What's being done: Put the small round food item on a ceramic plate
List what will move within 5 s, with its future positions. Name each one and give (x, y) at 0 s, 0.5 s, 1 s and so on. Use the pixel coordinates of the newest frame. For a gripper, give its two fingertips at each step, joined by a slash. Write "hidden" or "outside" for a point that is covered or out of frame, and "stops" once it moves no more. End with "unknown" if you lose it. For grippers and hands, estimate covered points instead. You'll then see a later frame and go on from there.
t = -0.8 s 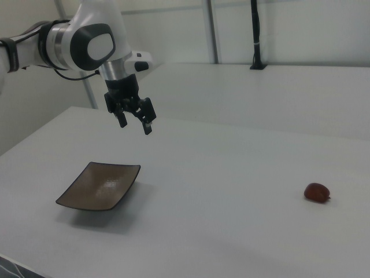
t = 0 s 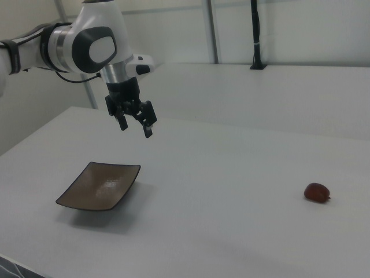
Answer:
small dark red fruit: (317, 193) (317, 193) (317, 193) (317, 193) (317, 193) (317, 193) (319, 194) (293, 185) (252, 171) (211, 159) (175, 170)
gripper: (151, 136)/(128, 130) (159, 132)/(142, 121) (192, 136)/(186, 116) (247, 158)/(246, 135) (298, 182)/(297, 158) (316, 203)/(315, 179) (325, 208)/(323, 194) (327, 191)/(326, 187) (287, 178)/(285, 175) (218, 164)/(215, 162) (150, 159)/(148, 157)

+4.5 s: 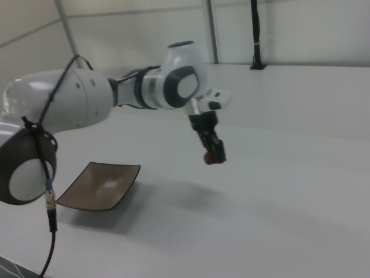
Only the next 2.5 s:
small dark red fruit: (214, 158) (178, 169) (142, 181) (106, 193) stops
gripper: (224, 165)/(222, 163) (155, 159)/(152, 157) (118, 178)/(115, 176) (119, 182)/(105, 175) (122, 171)/(103, 167) (128, 147)/(107, 145)

